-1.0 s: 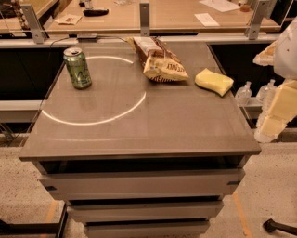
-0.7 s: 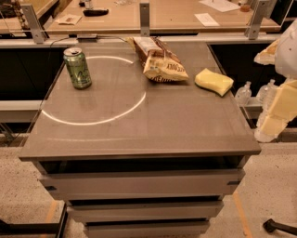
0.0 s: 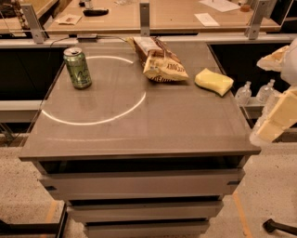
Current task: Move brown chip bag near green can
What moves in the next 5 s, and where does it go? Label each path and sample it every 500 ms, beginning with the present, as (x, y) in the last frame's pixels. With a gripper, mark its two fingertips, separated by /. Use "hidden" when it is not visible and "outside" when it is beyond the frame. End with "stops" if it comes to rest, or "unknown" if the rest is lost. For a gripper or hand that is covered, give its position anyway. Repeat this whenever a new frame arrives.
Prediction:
robot gripper with yellow fingers: (254, 141)/(258, 64) (252, 143)/(269, 72) (246, 137)/(274, 69) (241, 128)/(276, 65) (236, 124)/(275, 72) (230, 119)/(275, 78) (222, 116)/(270, 82) (213, 114)/(262, 84) (198, 112)/(248, 83) (180, 105)/(233, 78) (163, 97)/(214, 72)

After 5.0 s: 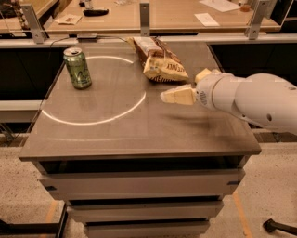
brown chip bag: (159, 61) (159, 61) (159, 61) (159, 61) (158, 59) (155, 56) (151, 53) (145, 57) (139, 65) (129, 70) (116, 72)
robot gripper with yellow fingers: (163, 97)/(214, 72) (159, 93)/(210, 68) (151, 87)/(199, 61) (145, 86)/(189, 59) (140, 85)/(181, 57) (145, 75)/(166, 58) (147, 66)/(155, 59) (146, 71)/(154, 62) (142, 79)/(150, 68) (135, 82)/(143, 72) (123, 82)/(131, 72)

